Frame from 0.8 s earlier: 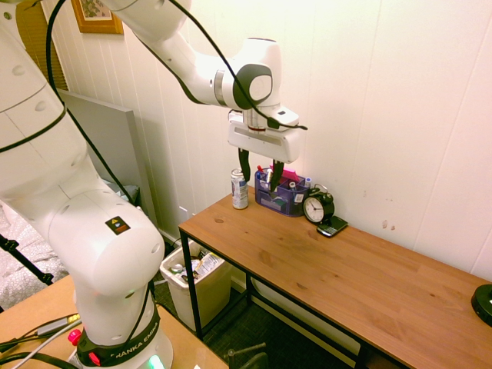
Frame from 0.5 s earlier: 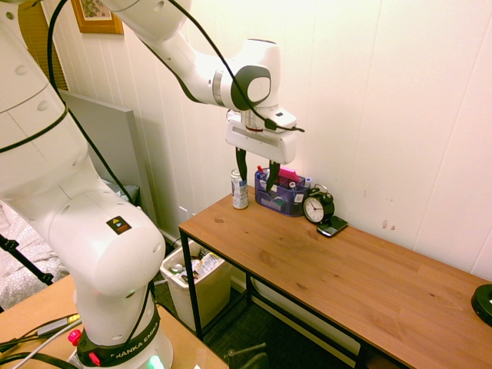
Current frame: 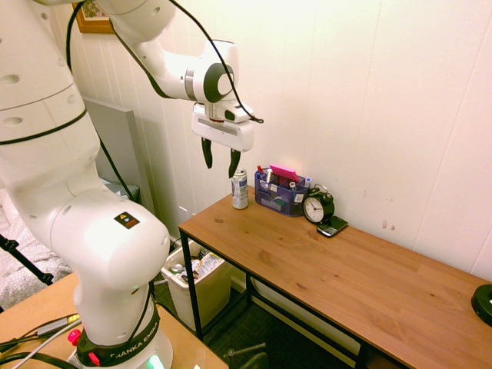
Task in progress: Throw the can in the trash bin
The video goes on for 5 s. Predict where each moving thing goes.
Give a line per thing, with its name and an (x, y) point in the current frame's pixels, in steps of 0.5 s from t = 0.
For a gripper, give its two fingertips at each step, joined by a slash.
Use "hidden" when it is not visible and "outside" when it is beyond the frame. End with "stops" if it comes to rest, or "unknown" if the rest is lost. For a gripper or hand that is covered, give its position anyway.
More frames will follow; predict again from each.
silver and blue drink can: (240, 189) (240, 189) (240, 189) (240, 189) (240, 189) (240, 189) (238, 185) (229, 175) (213, 180) (198, 185) (186, 189)
gripper: (233, 178)/(213, 168) (223, 177)/(207, 170) (227, 182)/(213, 177) (239, 187)/(225, 181) (246, 187)/(233, 181) (245, 189)/(232, 184) (243, 188)/(236, 185) (225, 163)/(219, 159) (182, 150)/(175, 147) (187, 188)/(180, 185) (190, 189)/(182, 186)

